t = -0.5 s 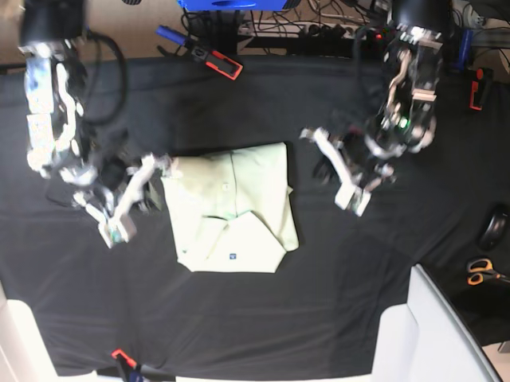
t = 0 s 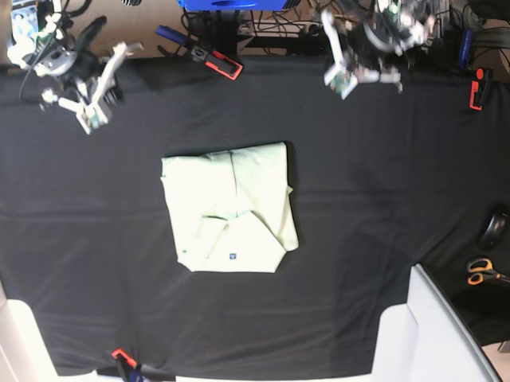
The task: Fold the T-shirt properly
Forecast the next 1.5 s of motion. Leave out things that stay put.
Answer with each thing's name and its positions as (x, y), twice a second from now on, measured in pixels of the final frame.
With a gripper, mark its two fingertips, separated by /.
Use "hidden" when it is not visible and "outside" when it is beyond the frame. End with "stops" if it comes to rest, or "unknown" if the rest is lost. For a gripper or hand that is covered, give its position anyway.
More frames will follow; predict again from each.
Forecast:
robot's left gripper: (329, 62)/(329, 62) outside outside outside
robot's right gripper: (119, 95)/(119, 95) (134, 17)/(134, 17) outside outside

